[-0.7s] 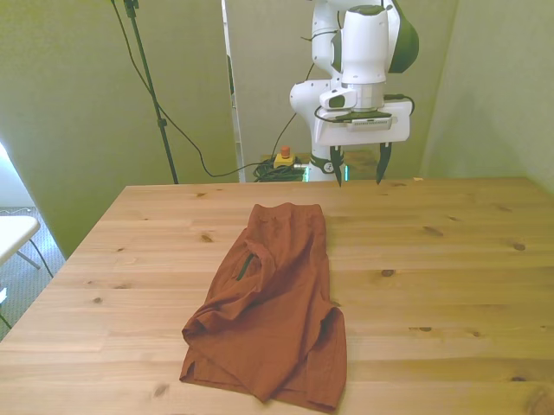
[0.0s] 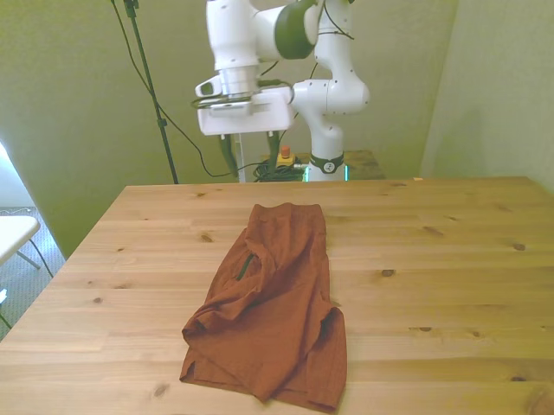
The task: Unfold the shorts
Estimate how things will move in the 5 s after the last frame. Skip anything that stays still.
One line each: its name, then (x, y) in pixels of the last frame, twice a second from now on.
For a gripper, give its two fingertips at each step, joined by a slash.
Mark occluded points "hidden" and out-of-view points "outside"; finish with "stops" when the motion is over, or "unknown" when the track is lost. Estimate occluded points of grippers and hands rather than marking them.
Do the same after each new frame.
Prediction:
gripper: (240, 173)/(274, 172) (239, 204)/(267, 194) (248, 209)/(273, 193) (253, 212)/(274, 195) (260, 214)/(272, 204) (263, 211)/(266, 209) (295, 180)/(295, 180) (336, 192)/(336, 192) (368, 195)/(377, 186) (382, 209)/(409, 190) (217, 214)/(256, 206)

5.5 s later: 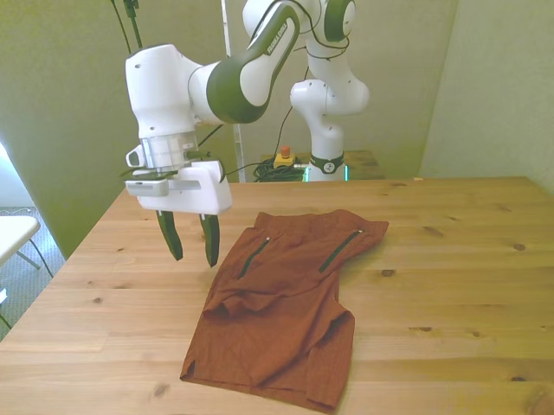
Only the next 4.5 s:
rust-brown shorts: (280, 308) (280, 308) (280, 308) (280, 308) (280, 308) (294, 310) (310, 312) stops
gripper: (184, 251)/(214, 257) (196, 292)/(228, 299) (211, 303)/(239, 309) (213, 304)/(228, 307) (224, 304)/(225, 304) (292, 288)/(292, 288) (416, 288)/(416, 288) (469, 277)/(469, 277) (451, 270)/(461, 269) (348, 248)/(381, 249)

